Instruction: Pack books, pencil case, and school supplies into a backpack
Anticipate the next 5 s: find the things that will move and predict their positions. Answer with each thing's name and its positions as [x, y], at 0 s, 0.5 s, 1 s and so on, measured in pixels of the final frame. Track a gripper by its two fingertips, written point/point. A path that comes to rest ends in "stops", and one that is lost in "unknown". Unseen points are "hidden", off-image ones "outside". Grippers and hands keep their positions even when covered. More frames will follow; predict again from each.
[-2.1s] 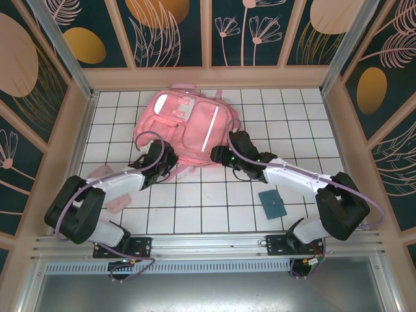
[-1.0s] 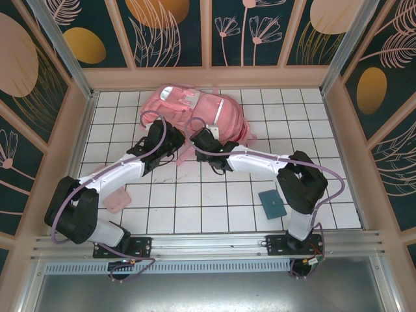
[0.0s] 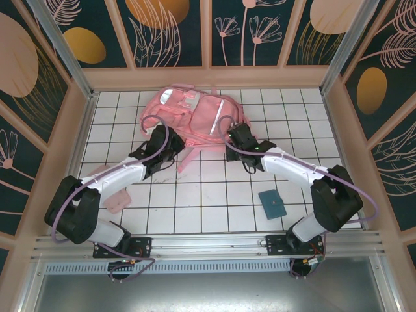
pink backpack: [194, 119] [182, 122] [179, 122] [179, 122] [179, 123] [197, 127] [211, 126] stops
robot's left gripper: [182, 138]/[182, 138] [155, 149]/[166, 138] [170, 156]/[175, 145] [177, 153]/[177, 152] [178, 153]/[178, 152] [178, 153]/[178, 152] [169, 143]/[178, 135] [177, 156]/[181, 147] [180, 154]/[183, 148] [186, 156]/[186, 155] [185, 154]/[185, 153]
robot's right gripper: [232, 147]/[232, 147] [194, 157]/[194, 157] [183, 160]/[184, 160] [191, 161]/[191, 161] [222, 142]/[223, 142] [213, 158]/[214, 157] [200, 165]/[200, 165] [193, 164]/[193, 164] [191, 169]/[191, 168] [203, 166]/[203, 166] [228, 157]/[228, 157]

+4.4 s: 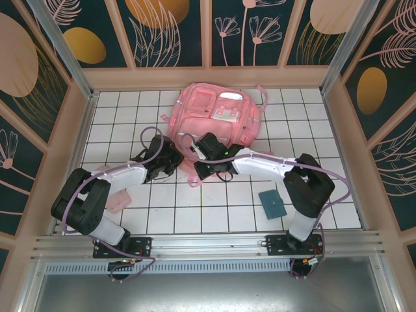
robot's left gripper: [184, 155]/[184, 155] [186, 154]/[186, 153] [178, 153]/[184, 147] [196, 144]/[208, 146] [204, 154]/[213, 162] [206, 159]/[211, 164] [204, 156]/[209, 162] [200, 152]/[208, 162] [192, 149]/[204, 157] [190, 152]/[203, 154] [207, 143]/[217, 148]
robot's right gripper: [198, 168]/[198, 168] [223, 158]/[223, 158] [229, 155]/[239, 154] [230, 144]/[238, 151] [227, 146]/[233, 154] [224, 151]/[228, 156] [220, 142]/[220, 143] [224, 142]/[225, 142] [229, 145]/[239, 147] [227, 156]/[235, 160] [227, 150]/[233, 154]

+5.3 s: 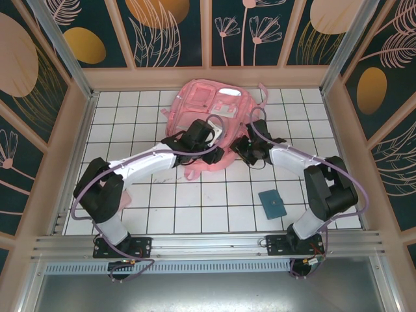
robot's left gripper: [214, 145]/[224, 151] [216, 150]/[225, 156] [211, 146]/[222, 151] [196, 134]/[212, 135] [181, 155]/[193, 150] [186, 154]/[196, 148] [189, 156]/[197, 151] [190, 155]/[198, 150] [191, 155]/[195, 153] [192, 154]/[192, 153] [192, 153]/[192, 153]
robot's right gripper: [232, 148]/[238, 153] [231, 153]/[232, 154] [231, 150]/[231, 150] [231, 141]/[239, 146] [213, 152]/[223, 153] [208, 156]/[215, 156] [208, 159]/[213, 159] [208, 159]/[211, 158] [211, 160]/[211, 160] [233, 155]/[233, 155] [252, 143]/[252, 143]

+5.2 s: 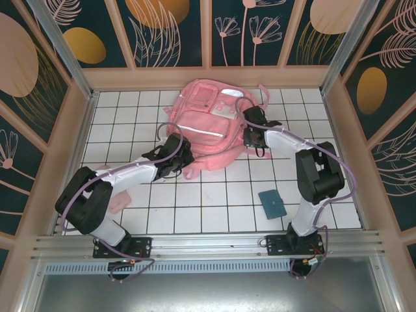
robot's left gripper: [191, 154]/[192, 154] [192, 143]/[207, 143] [204, 138]/[214, 150] [207, 136]/[214, 148] [210, 133]/[210, 135] [204, 130]/[205, 131] stops
robot's right gripper: [252, 139]/[255, 139] [242, 123]/[256, 126] [246, 121]/[261, 126] [247, 121]/[263, 126] [244, 120]/[256, 122] [238, 122]/[245, 120] [238, 125]/[240, 124] [241, 123]/[241, 123] [239, 122]/[245, 120] [237, 122]/[242, 119] [235, 128]/[238, 126]

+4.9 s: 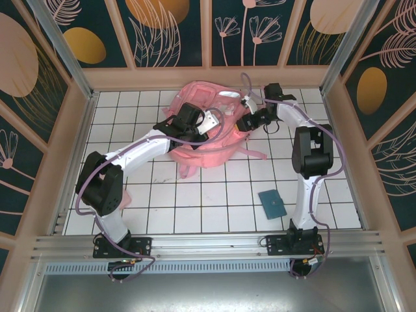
pink backpack: [209, 124] [209, 124] [210, 124] [211, 125] [211, 125] [210, 126] [205, 128] [199, 131] [194, 133] [191, 133] [188, 133]
robot's left gripper: [206, 130]/[206, 131] [206, 130]/[206, 130] [206, 129]/[207, 130] [208, 130]/[209, 130] [209, 131]/[210, 131] [176, 116]/[193, 125] [173, 119]/[185, 117] [179, 130]/[179, 129] [168, 150]/[176, 149] [192, 145]/[205, 150] [198, 149]/[202, 151]
robot's right gripper: [235, 127]/[238, 125] [239, 126]/[239, 126] [237, 127]/[238, 127] [218, 153]/[223, 149] [223, 141]/[230, 140] [228, 135]/[237, 139] [230, 137]/[239, 143] [230, 140]/[238, 144] [224, 124]/[233, 127] [233, 120]/[248, 121] [239, 119]/[253, 119]

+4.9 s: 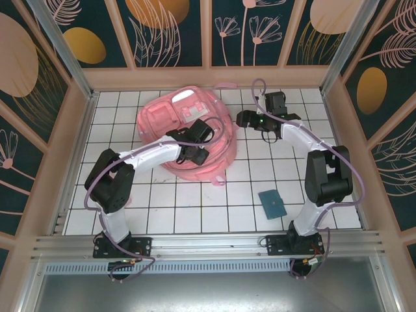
pink backpack: [188, 133] [187, 132] [184, 134] [184, 134] [186, 134] [194, 132] [197, 129] [197, 131] [195, 133] [192, 133] [190, 133]
robot's left gripper: [196, 149]/[205, 155] [194, 137]/[195, 137] [188, 137]/[189, 138] [189, 138]/[190, 138] [190, 137]/[191, 137] [198, 133]/[198, 133] [203, 131]/[204, 131] [199, 136]/[199, 136] [193, 133]/[199, 137] [193, 139]/[202, 138] [198, 149]/[206, 147]
robot's right gripper: [238, 119]/[253, 120] [234, 122]/[244, 118] [225, 134]/[228, 125] [218, 139]/[219, 133] [221, 137]/[221, 137] [217, 141]/[217, 141] [214, 146]/[223, 141] [227, 125]/[235, 130] [213, 127]/[215, 129] [205, 123]/[206, 125] [204, 124]/[205, 125]

